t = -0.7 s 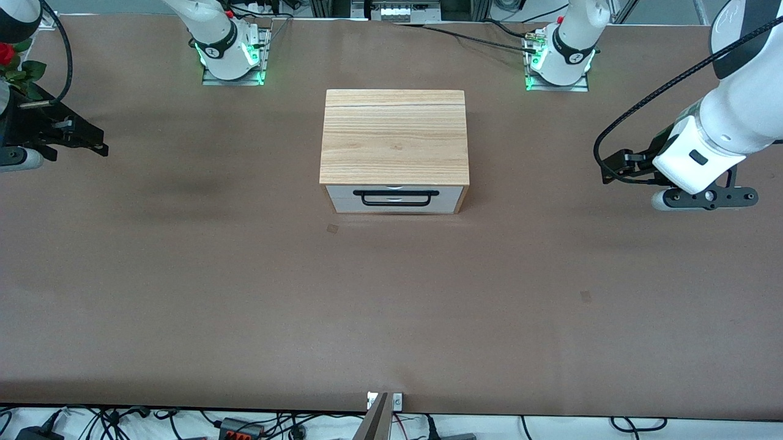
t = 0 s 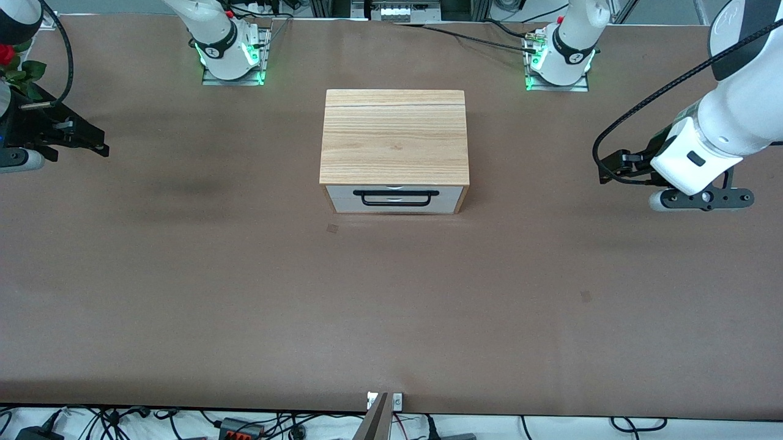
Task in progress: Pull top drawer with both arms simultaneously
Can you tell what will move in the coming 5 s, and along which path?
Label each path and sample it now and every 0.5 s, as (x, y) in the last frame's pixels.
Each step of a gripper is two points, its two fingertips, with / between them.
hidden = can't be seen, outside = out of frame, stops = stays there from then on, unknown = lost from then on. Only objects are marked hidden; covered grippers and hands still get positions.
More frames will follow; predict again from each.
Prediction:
robot's left gripper: (602, 179)/(649, 178) (565, 195)/(608, 198) (512, 208)/(545, 212) (467, 213)/(489, 224) (442, 211)/(453, 221) (418, 199)/(428, 206) (419, 199)/(426, 203) (413, 198)/(417, 200) (414, 198)/(416, 200) (414, 202)/(416, 204) (416, 217)/(418, 219)
robot's right gripper: (58, 157)/(105, 153) (88, 162)/(130, 156) (179, 181)/(202, 171) (249, 206)/(255, 191) (327, 214)/(326, 197) (361, 209)/(360, 195) (370, 201)/(370, 197) (370, 199)/(370, 197) (370, 199)/(370, 197) (370, 203)/(370, 201) (371, 219)/(371, 217)

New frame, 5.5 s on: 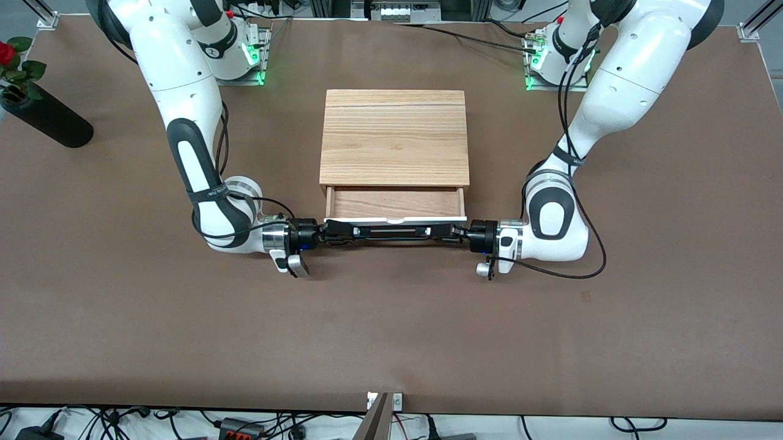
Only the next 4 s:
robot's left gripper: (415, 232)/(417, 233) (417, 235)/(419, 237) (434, 251)/(439, 258) (443, 254)/(452, 264) (480, 243)/(499, 259) (559, 215)/(593, 236) (626, 181)/(672, 196) (614, 172)/(659, 180) (599, 156)/(644, 162)
robot's right gripper: (371, 234)/(371, 232) (354, 243)/(356, 234) (348, 245)/(349, 231) (293, 248)/(308, 229) (199, 233)/(232, 215) (116, 184)/(160, 169) (64, 162)/(113, 153) (62, 146)/(109, 145) (55, 142)/(103, 143)

